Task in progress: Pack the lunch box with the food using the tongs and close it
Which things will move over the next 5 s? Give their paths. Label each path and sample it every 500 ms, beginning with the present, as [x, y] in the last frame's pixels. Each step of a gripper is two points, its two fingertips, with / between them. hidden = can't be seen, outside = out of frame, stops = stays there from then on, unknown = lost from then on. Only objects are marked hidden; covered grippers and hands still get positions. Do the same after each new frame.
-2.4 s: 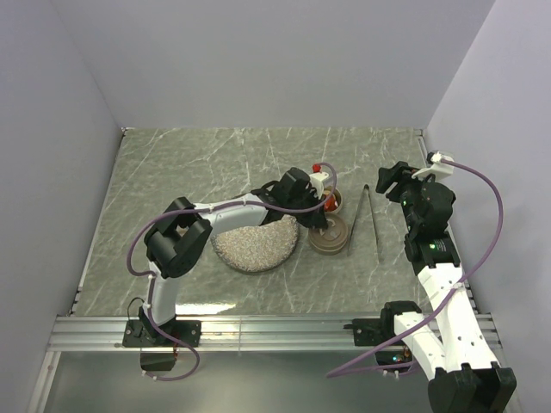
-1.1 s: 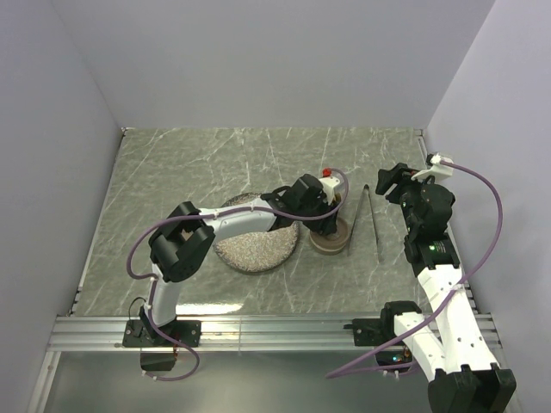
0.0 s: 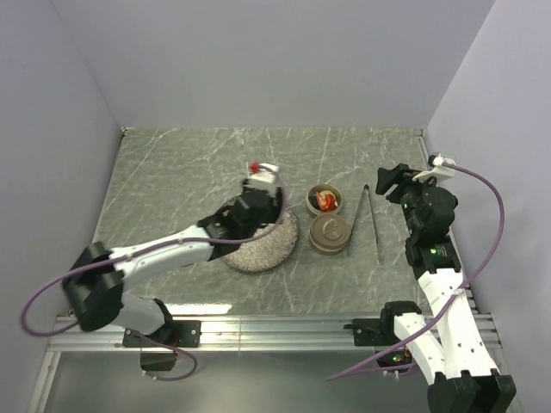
round brown lid: hidden hidden hidden [185, 251] [190, 246] [203, 220] [246, 182] [309, 168] [326, 188] [325, 194] [325, 194]
robot's left gripper: [264, 196]/[283, 201] [182, 225]/[203, 218] [173, 243]/[194, 233] [186, 247]/[195, 243] [187, 239]/[187, 239] [185, 226]/[185, 226] [240, 167]/[240, 167] [315, 169]/[315, 169] [324, 184]/[324, 184] [325, 190]/[325, 190] [325, 190]/[325, 190]
robot's right gripper: [381, 168]/[401, 172] [367, 162]/[386, 164] [368, 161]/[386, 162] [366, 160]/[385, 162] [366, 160]/[385, 162] [368, 160]/[386, 161] [371, 160]/[390, 162] [380, 163]/[399, 166] stops

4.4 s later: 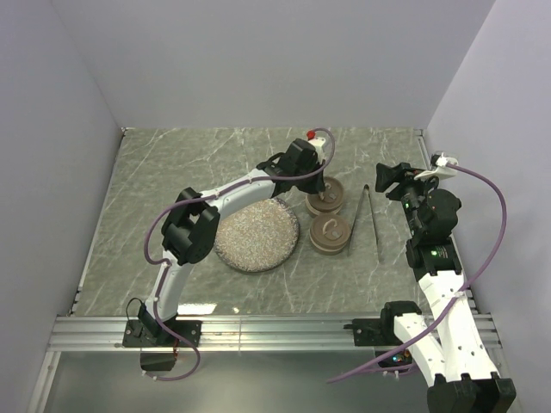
robot's left gripper: [324, 189]/[324, 189] [325, 190]/[325, 190] [323, 190]/[323, 190] [320, 192]/[320, 192] [317, 191]/[317, 191] [320, 189]/[320, 189] [318, 194]/[318, 194] [321, 194]/[321, 194] [314, 195]/[329, 201] [302, 167]/[322, 177] [164, 152]/[194, 145]

